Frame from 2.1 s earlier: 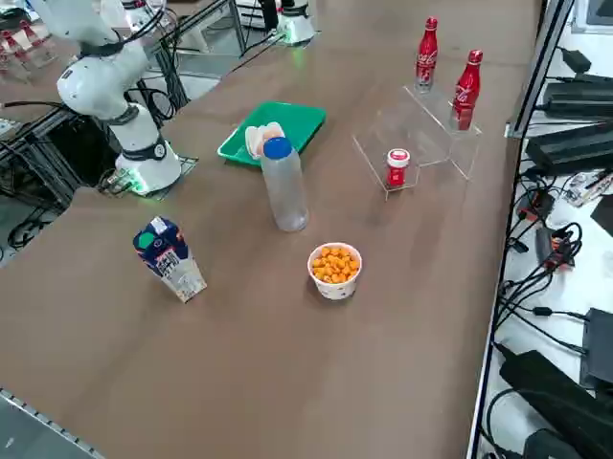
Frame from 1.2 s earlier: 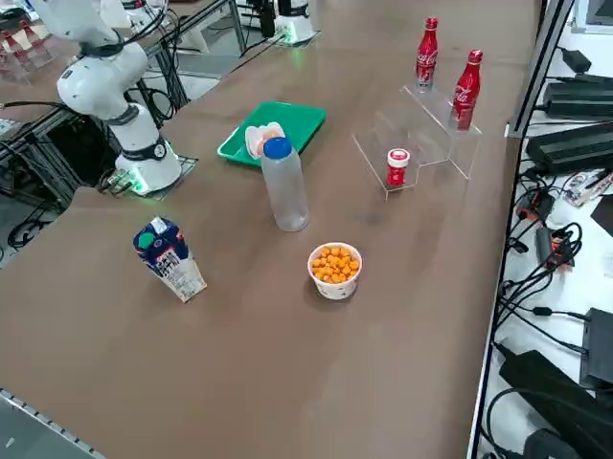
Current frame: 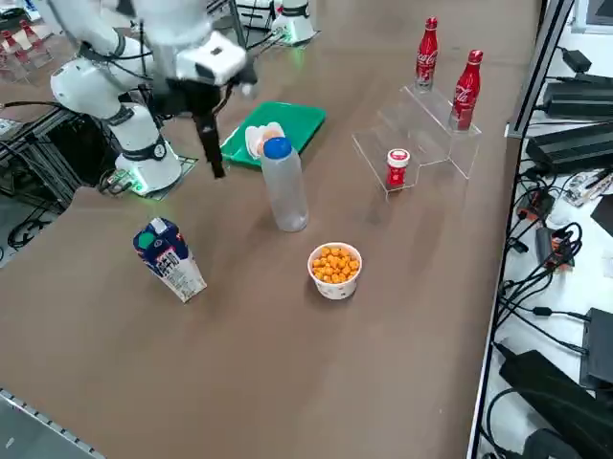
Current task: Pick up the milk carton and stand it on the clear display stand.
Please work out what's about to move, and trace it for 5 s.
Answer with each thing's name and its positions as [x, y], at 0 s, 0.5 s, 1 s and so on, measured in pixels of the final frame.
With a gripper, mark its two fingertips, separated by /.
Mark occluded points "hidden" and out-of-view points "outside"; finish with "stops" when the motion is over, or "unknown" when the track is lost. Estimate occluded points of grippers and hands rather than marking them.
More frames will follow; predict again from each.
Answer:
blue and white milk carton: [170, 259] [170, 259] [170, 259] [170, 259] [170, 259] [170, 259] [170, 260] [171, 258] [192, 242] [274, 193] [343, 148]
black robot gripper: [219, 177]/[216, 158] [197, 203]/[195, 186] [174, 230]/[175, 214] [170, 239]/[172, 224] [173, 243]/[175, 228] [172, 247]/[174, 233] [170, 252]/[173, 238] [170, 251]/[172, 237] [191, 233]/[194, 220] [276, 178]/[278, 165] [348, 130]/[349, 116]

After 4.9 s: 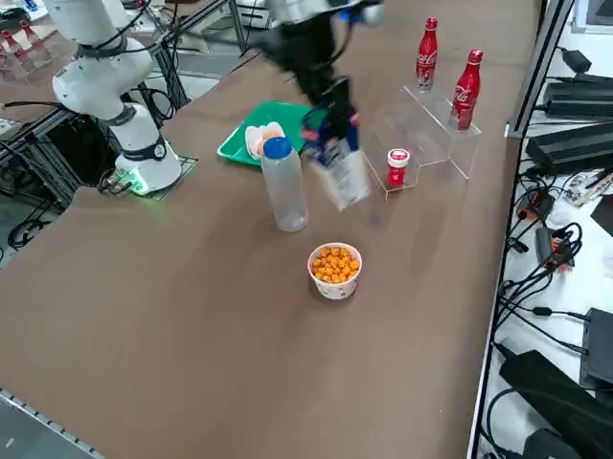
blue and white milk carton: [335, 156] [366, 124] [397, 93] [403, 94] [408, 96] [412, 98] [416, 101] stops
black robot gripper: [340, 137]/[342, 123] [371, 108]/[371, 95] [402, 79]/[399, 67] [408, 82]/[405, 69] [412, 84]/[409, 71] [414, 86]/[413, 71] [417, 88]/[418, 72] [414, 63]/[412, 48] [410, 30]/[402, 15] [361, 23]/[365, 7] [319, 25]/[329, 8]

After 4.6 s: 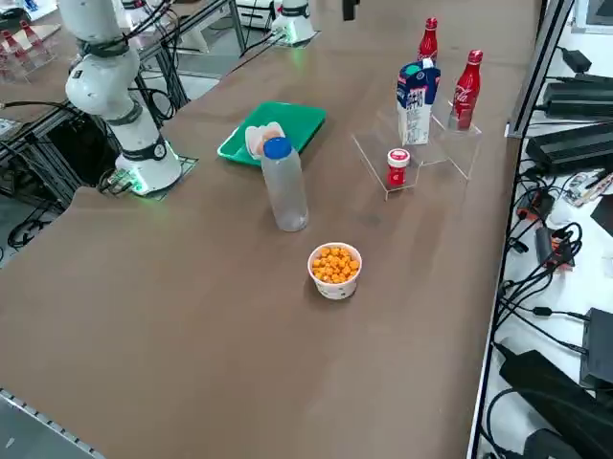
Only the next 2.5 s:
black robot gripper: [349, 21]/[355, 5] [310, 27]/[320, 9] [289, 33]/[301, 13] [286, 39]/[299, 18] stops

